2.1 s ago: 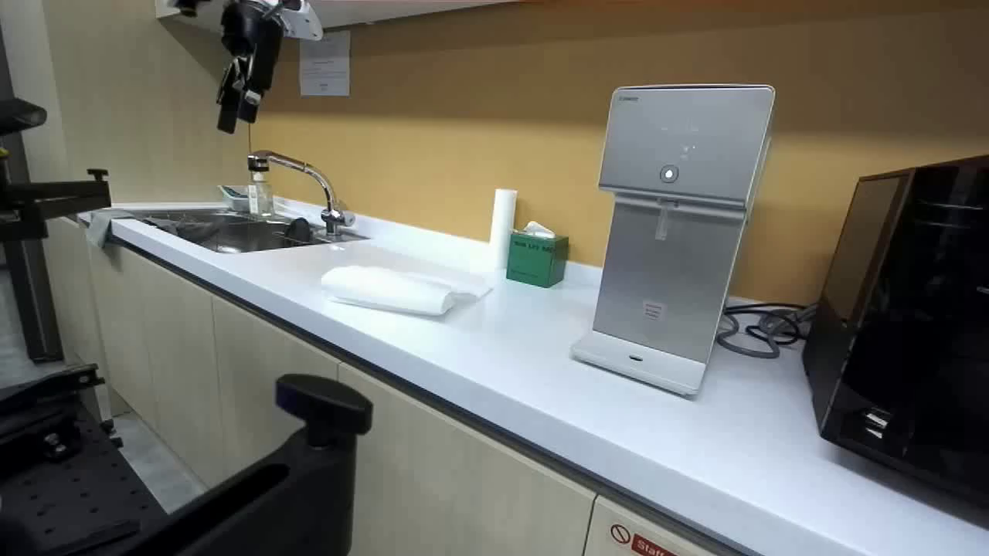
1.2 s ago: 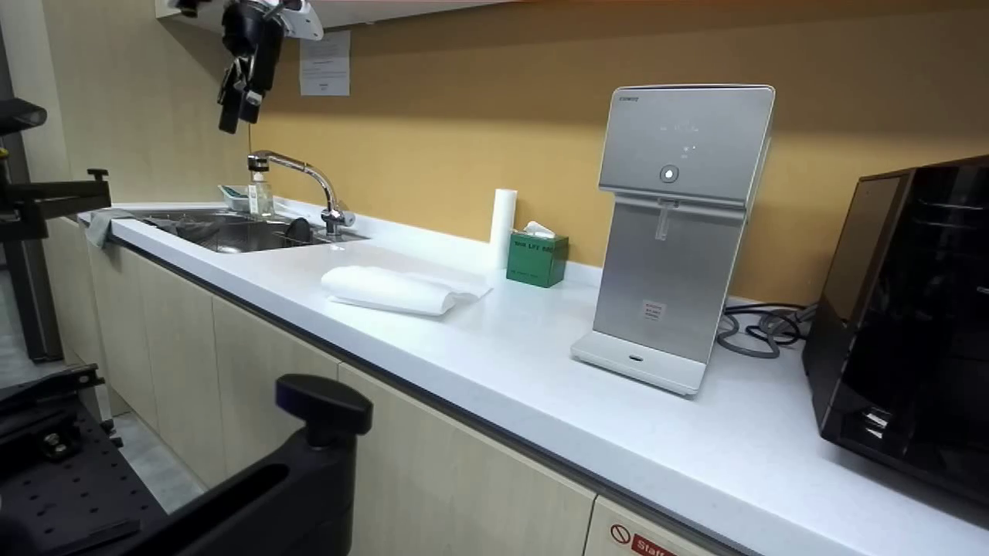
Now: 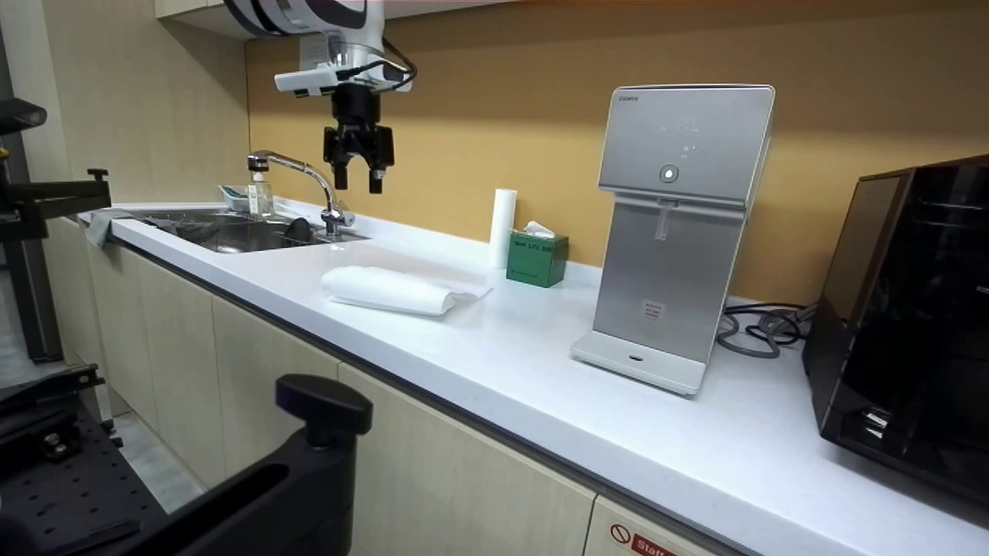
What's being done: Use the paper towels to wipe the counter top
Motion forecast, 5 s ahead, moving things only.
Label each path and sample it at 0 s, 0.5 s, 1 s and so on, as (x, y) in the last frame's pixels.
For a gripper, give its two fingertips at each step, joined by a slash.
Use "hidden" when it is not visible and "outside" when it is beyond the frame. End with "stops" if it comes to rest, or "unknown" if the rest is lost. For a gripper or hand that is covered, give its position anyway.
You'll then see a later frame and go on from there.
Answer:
gripper: (375, 193)/(342, 190) (386, 218)/(348, 214) (406, 261)/(368, 256) (406, 287)/(370, 280) (398, 299)/(374, 294) (385, 301)/(381, 301) (382, 294)/(369, 291) (362, 257)/(350, 255) (366, 264)/(365, 264) (371, 282)/(370, 282) (380, 297)/(380, 297)

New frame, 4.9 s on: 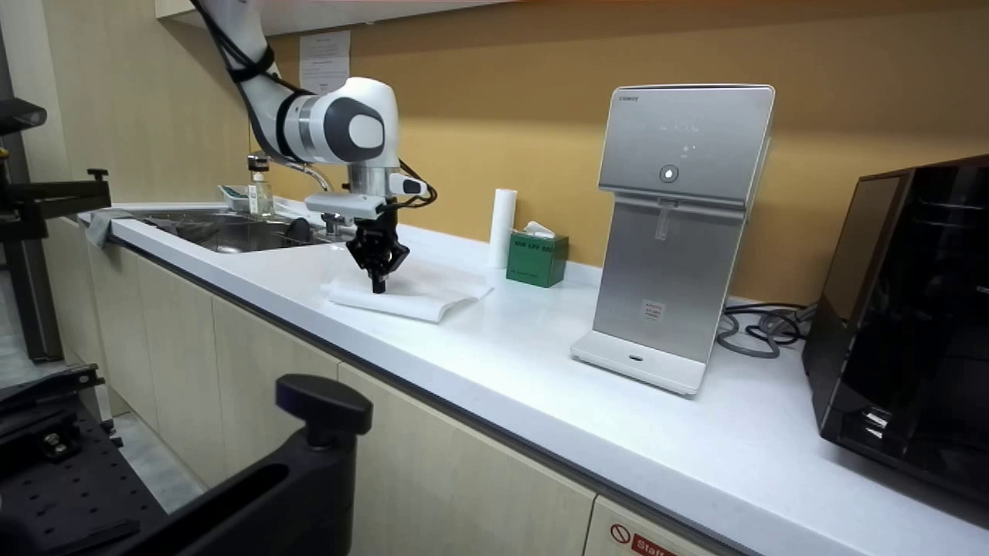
white paper towel: (402, 293) (405, 295) (409, 294) (420, 289) (431, 285) (440, 281) (439, 282) (430, 295) (416, 301) (399, 300) (366, 286)
gripper: (379, 293)/(379, 293) (381, 303)/(380, 303) (382, 303)/(381, 303) (390, 303)/(389, 303) (410, 297)/(410, 297) (424, 289)/(423, 289) (419, 290)/(419, 290) (406, 303)/(406, 303) (385, 320)/(385, 320) (372, 313)/(372, 313) (333, 295)/(333, 295)

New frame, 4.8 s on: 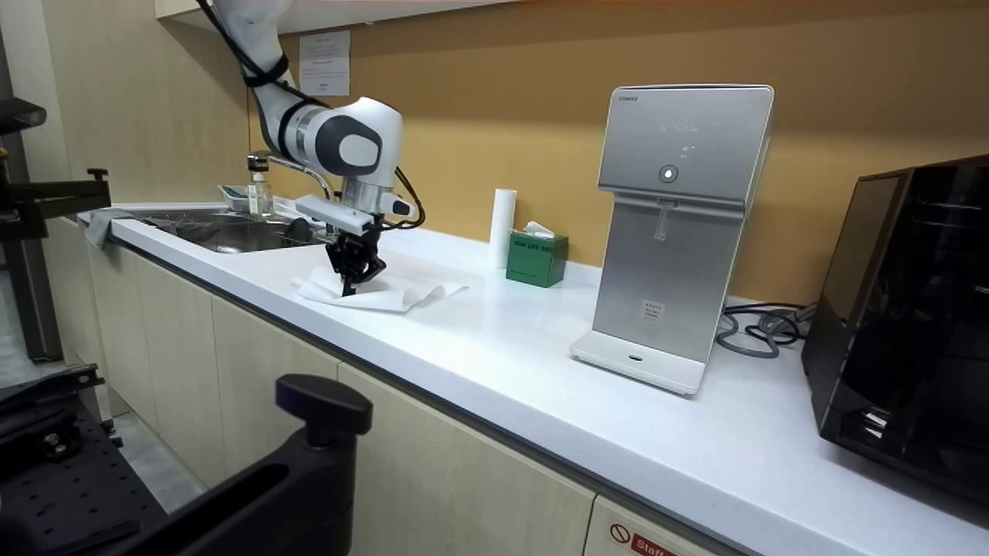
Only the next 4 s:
white paper towel: (374, 289) (359, 281) (420, 287) (499, 312) (485, 316) (460, 316) (423, 307) stops
gripper: (348, 301)/(348, 301) (334, 292)/(334, 291) (397, 296)/(396, 296) (473, 315)/(473, 315) (483, 329)/(482, 328) (418, 320)/(418, 320) (390, 315)/(390, 314) (391, 315)/(376, 308) (398, 289)/(366, 275)

